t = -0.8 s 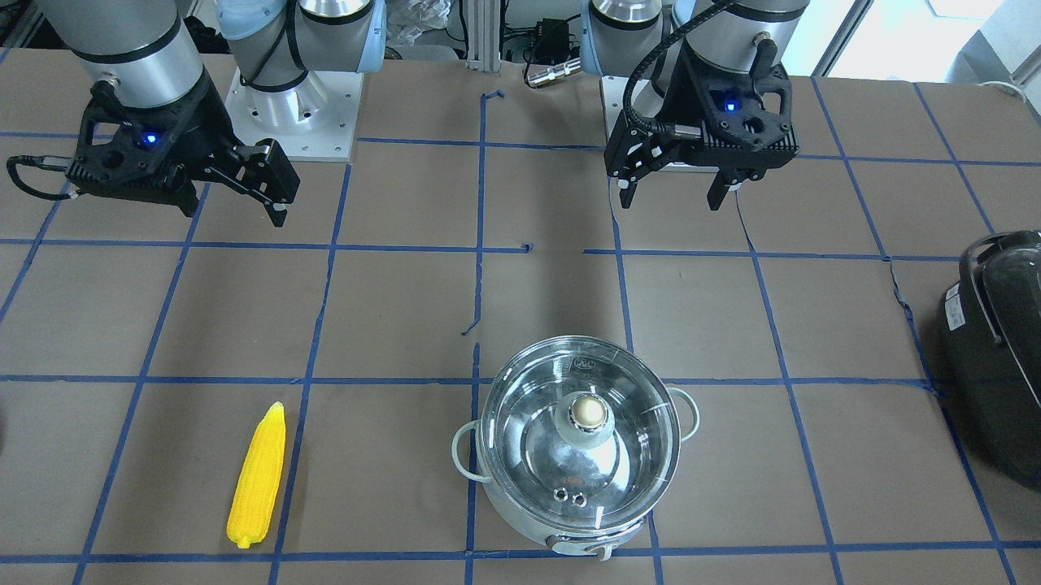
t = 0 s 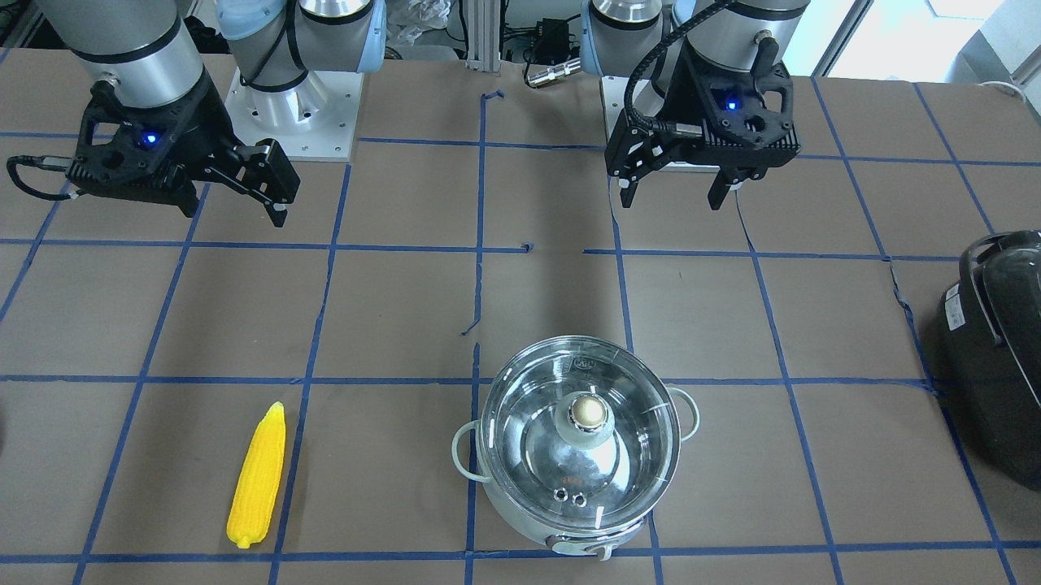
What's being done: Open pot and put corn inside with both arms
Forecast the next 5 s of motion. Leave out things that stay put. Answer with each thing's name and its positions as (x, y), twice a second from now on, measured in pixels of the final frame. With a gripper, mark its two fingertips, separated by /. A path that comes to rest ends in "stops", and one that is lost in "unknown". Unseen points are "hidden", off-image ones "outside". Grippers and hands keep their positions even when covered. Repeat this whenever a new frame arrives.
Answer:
robot's left gripper: (706, 206)/(626, 204) (707, 204)/(626, 202) (707, 203)/(627, 201) (707, 202)/(627, 200) (707, 201)/(626, 199) (707, 203)/(627, 201) (708, 260)/(627, 261) (686, 378)/(606, 386) (621, 430)/(546, 435) (614, 427)/(543, 430) (601, 417)/(562, 417)
robot's right gripper: (280, 220)/(198, 211) (277, 220)/(196, 211) (278, 220)/(196, 211) (278, 220)/(196, 211) (279, 222)/(197, 213) (278, 226)/(196, 218) (278, 227)/(195, 218) (279, 229)/(197, 221) (282, 295)/(203, 287) (288, 387)/(213, 380) (298, 452)/(229, 447)

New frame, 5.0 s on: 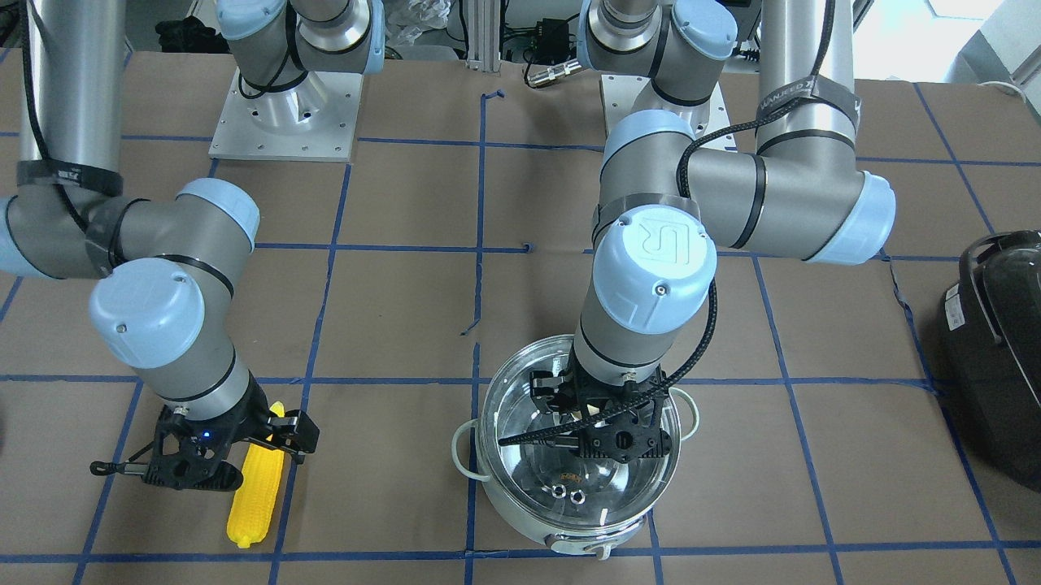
yellow corn cob: (257, 474) (257, 474) (257, 474) (258, 475) (269, 475) (373, 466) (477, 456) (578, 447) stops
glass pot lid: (581, 431) (608, 399) (635, 366) (746, 337) (866, 313) (842, 337) (817, 362) (794, 385) stops
robot's left gripper: (601, 417)/(562, 417) (617, 416)/(575, 417) (672, 323)/(626, 324) (769, 271)/(726, 272) (902, 301)/(863, 300) (858, 352)/(826, 351) (828, 371)/(798, 368) (823, 378)/(789, 374) (858, 355)/(797, 349) (882, 259)/(807, 256) (767, 216)/(685, 224)
robot's right gripper: (298, 453)/(229, 448) (287, 474)/(221, 468) (289, 480)/(231, 474) (265, 488)/(235, 485) (304, 482)/(268, 478) (499, 447)/(469, 448) (588, 450)/(560, 454) (605, 440)/(552, 447) (597, 415)/(518, 425) (457, 364)/(372, 361) (299, 269)/(215, 261)

